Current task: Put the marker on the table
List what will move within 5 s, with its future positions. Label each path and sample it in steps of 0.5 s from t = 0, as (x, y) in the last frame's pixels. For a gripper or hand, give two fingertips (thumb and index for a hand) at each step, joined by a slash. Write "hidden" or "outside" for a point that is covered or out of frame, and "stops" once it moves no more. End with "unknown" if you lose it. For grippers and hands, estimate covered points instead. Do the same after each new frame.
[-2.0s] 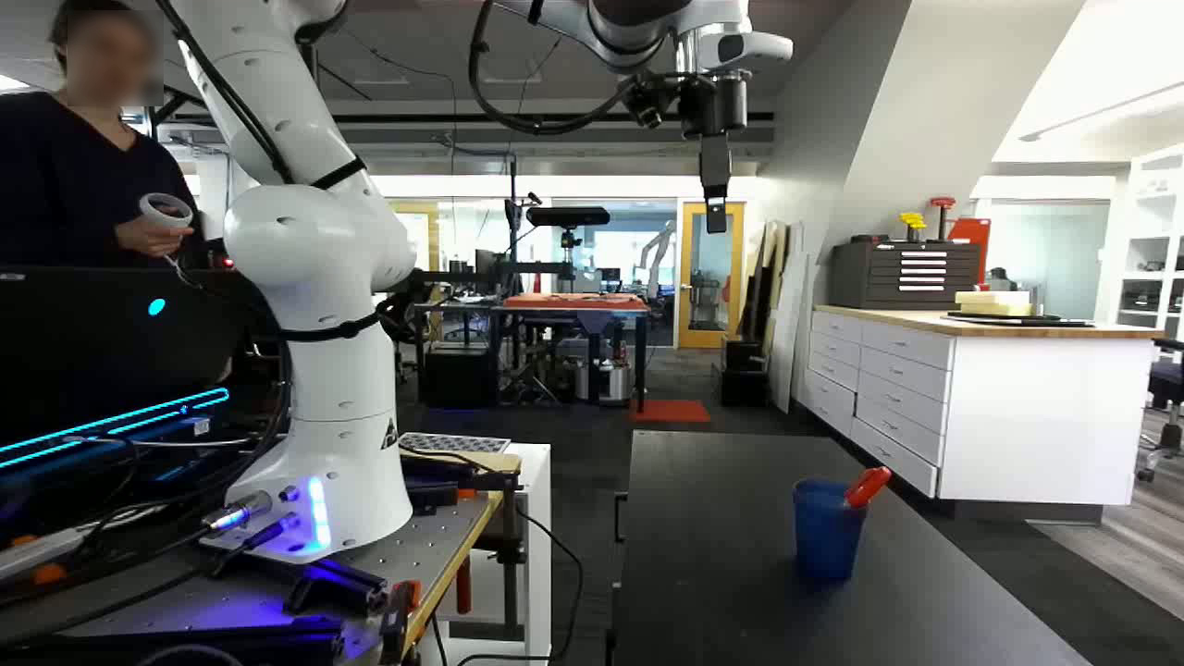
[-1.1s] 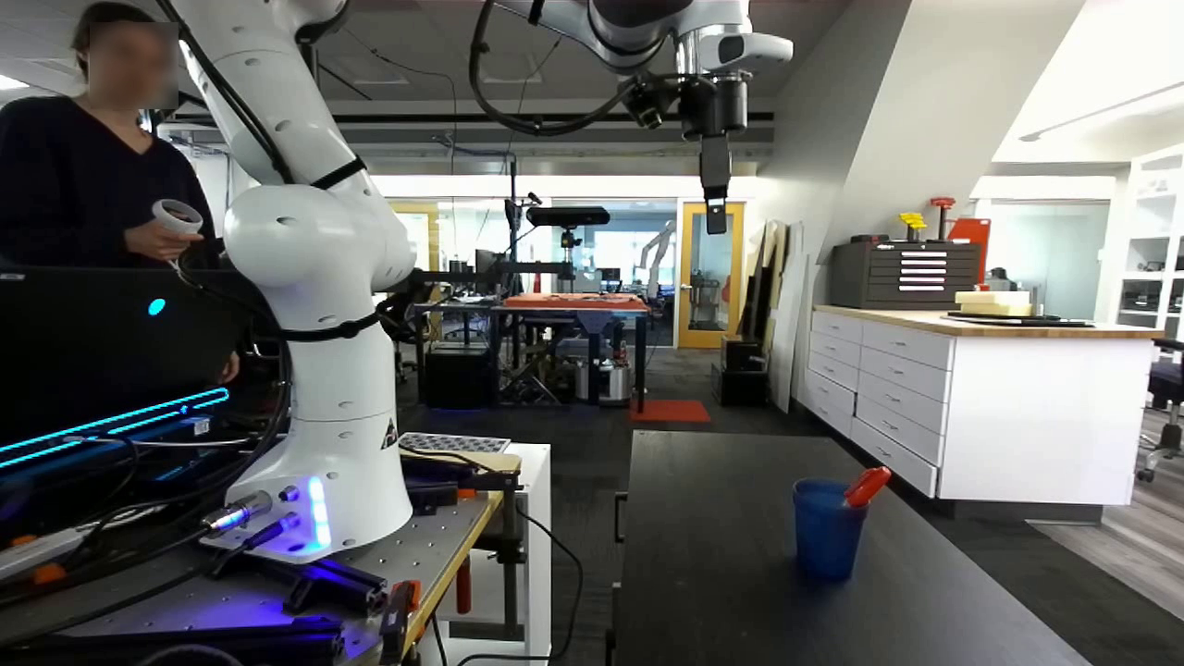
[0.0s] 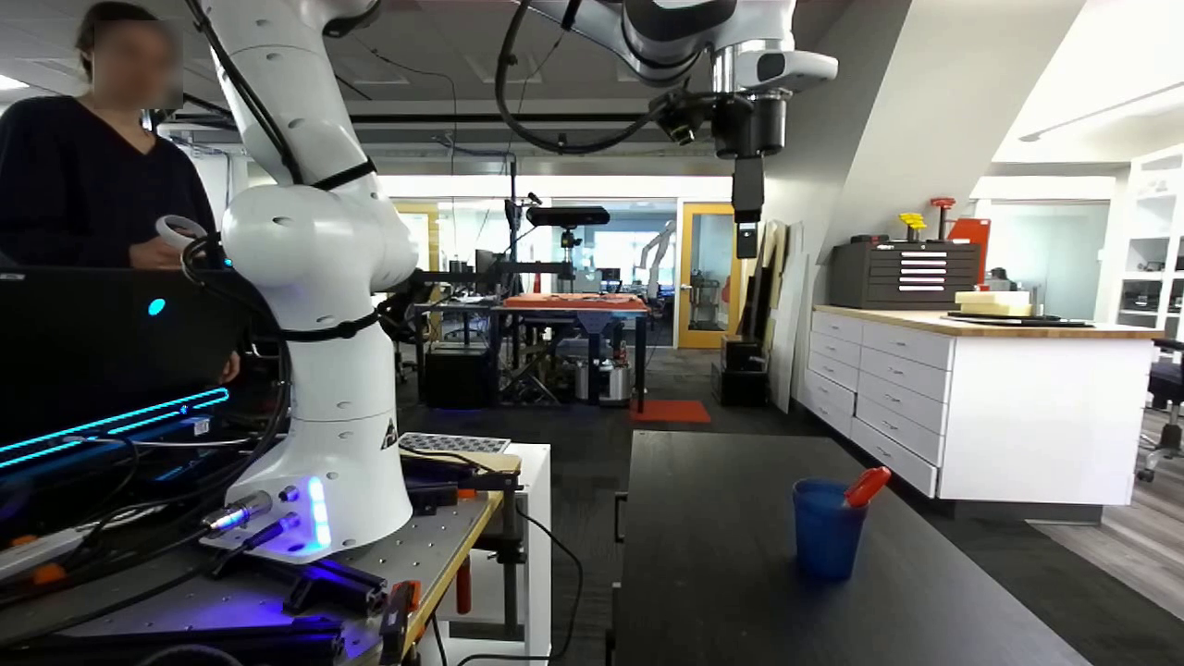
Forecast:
hand on the left: (178, 240)/(196, 255) (174, 251)/(193, 262) (174, 236)/(194, 248) (174, 220)/(195, 233) (177, 194)/(200, 206) (180, 186)/(204, 197) (177, 193)/(199, 204) (173, 201)/(195, 212) (176, 212)/(197, 223) (178, 223)/(199, 234) (179, 232)/(200, 243)
gripper: (749, 258)/(749, 254) (783, 273)/(780, 266) (798, 294)/(791, 286) (799, 316)/(792, 307) (799, 317)/(791, 308) (795, 330)/(788, 320) (791, 356)/(785, 343) (799, 368)/(791, 353) (807, 393)/(796, 373) (813, 411)/(803, 387) (837, 421)/(824, 396)

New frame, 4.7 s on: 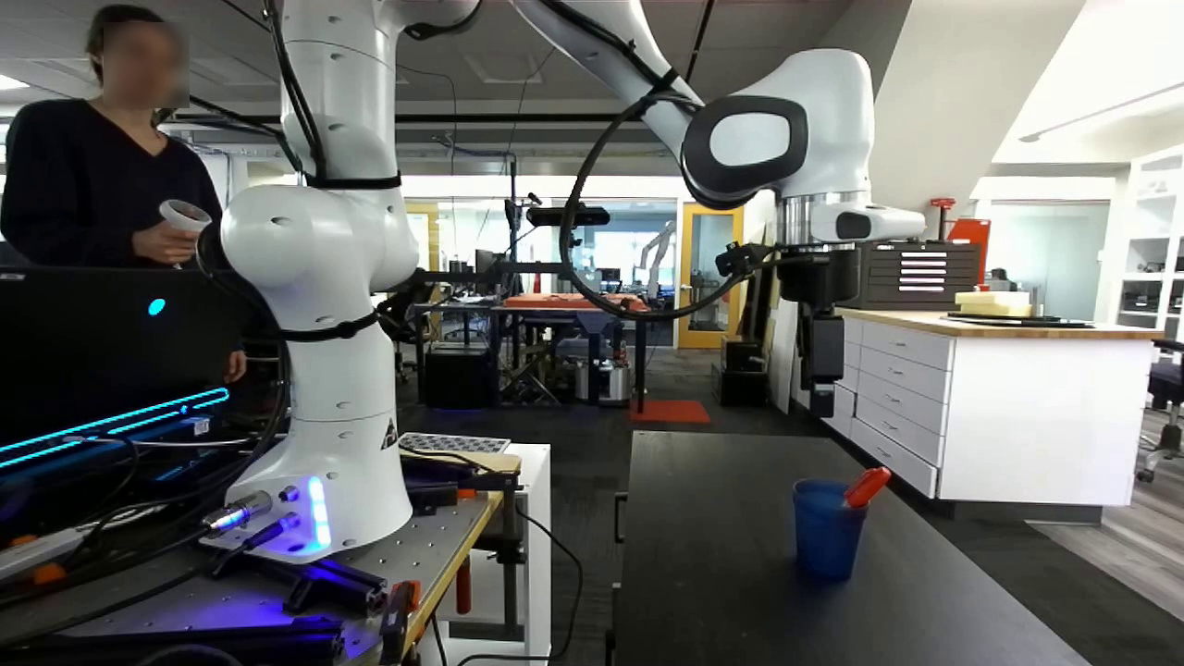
hand on the left: (179, 228)/(200, 239) (179, 236)/(200, 247) (179, 244)/(201, 255) (179, 252)/(202, 263) (179, 257)/(202, 266) (181, 259)/(203, 270) (182, 258)/(204, 269) (183, 257)/(205, 268) (183, 255)/(205, 266) (183, 247)/(205, 258) (185, 233)/(205, 246)
gripper: (823, 415)/(812, 390) (849, 426)/(834, 400) (874, 440)/(855, 413) (888, 466)/(868, 435) (883, 489)/(865, 454) (874, 497)/(860, 460) (871, 504)/(858, 466) (873, 505)/(863, 477) (873, 496)/(870, 486) (872, 495)/(869, 485) (881, 481)/(877, 471)

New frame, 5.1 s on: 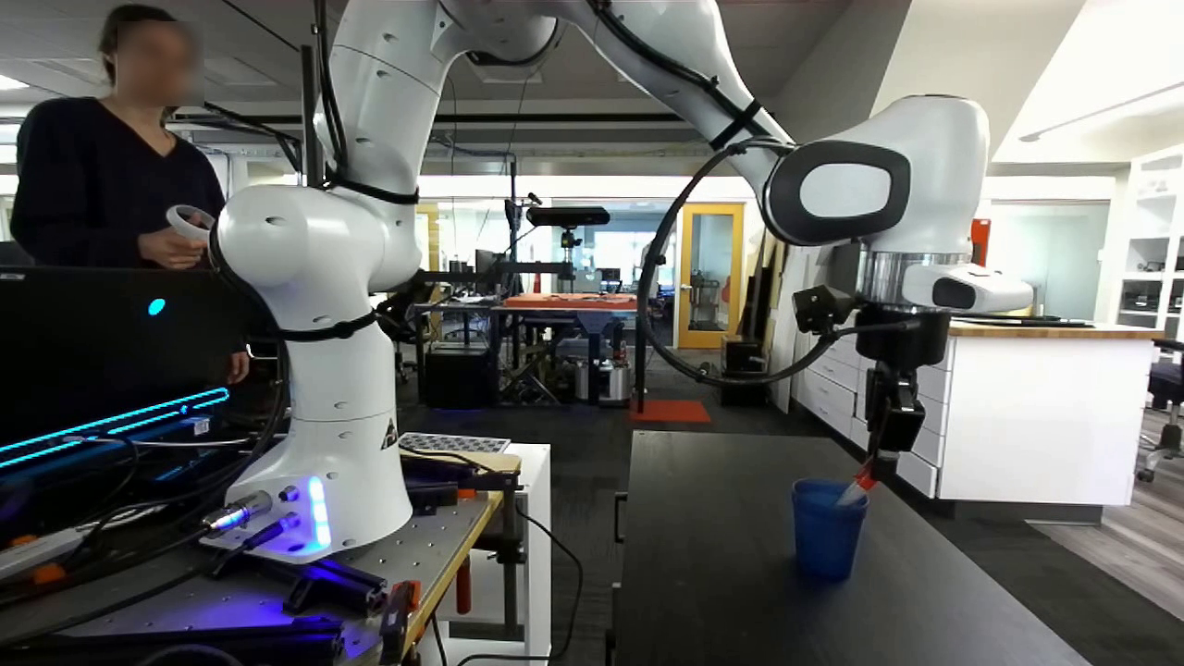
marker with red cap: (853, 492) (862, 483) (856, 466) (856, 443) (857, 420) (844, 406) (822, 397) (787, 408) (760, 429) (744, 443) (729, 457)
hand on the left: (185, 231)/(205, 244) (183, 219)/(205, 232) (178, 207)/(200, 218) (179, 196)/(202, 207) (188, 189)/(211, 200) (208, 191)/(227, 201) (224, 202)/(240, 212) (230, 222)/(245, 234) (232, 234)/(247, 247) (236, 242)/(249, 255) (239, 250)/(252, 263)
gripper: (883, 479)/(879, 469) (894, 465)/(890, 456) (898, 445)/(893, 437) (898, 415)/(892, 408) (901, 388)/(895, 383) (884, 379)/(878, 374) (854, 371)/(848, 366) (815, 387)/(809, 382) (788, 417)/(783, 411) (772, 435)/(768, 429) (759, 448)/(755, 442)

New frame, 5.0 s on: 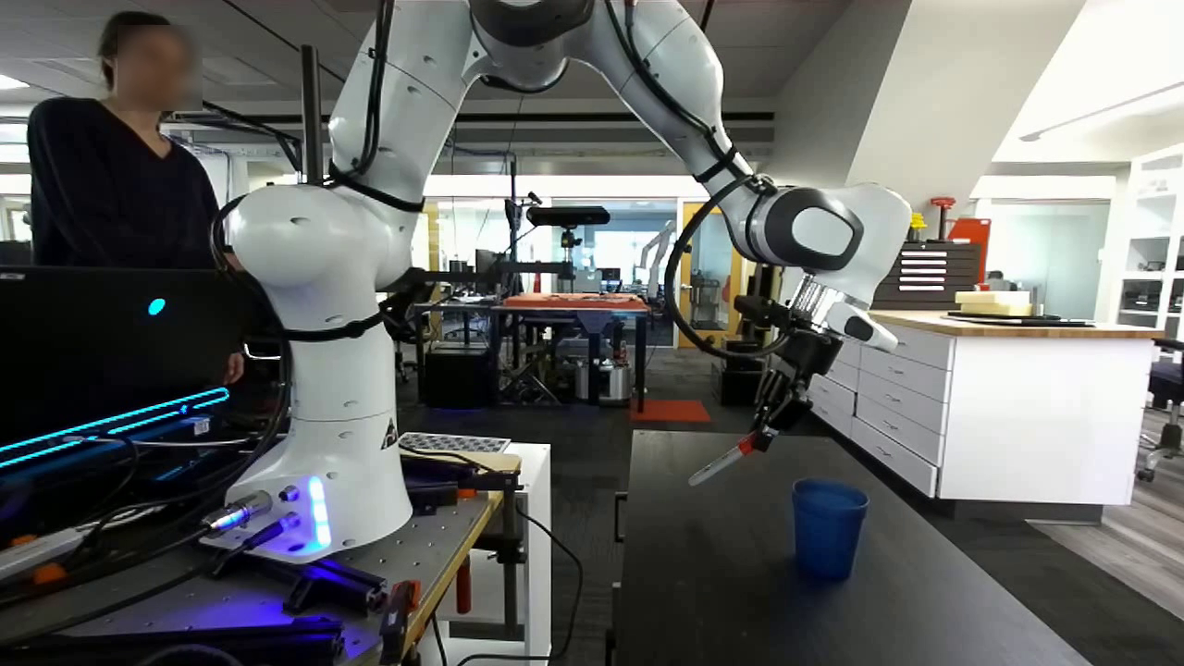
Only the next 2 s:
marker with red cap: (729, 457) (727, 475) (725, 494) stops
hand on the left: (239, 250)/(252, 263) (236, 250)/(250, 263) (233, 250)/(248, 263) (225, 230)/(242, 241) (209, 187)/(237, 192)
gripper: (759, 448)/(755, 442) (752, 464)/(748, 457) (759, 475)/(748, 457) (780, 459)/(761, 435) (788, 445)/(769, 422)

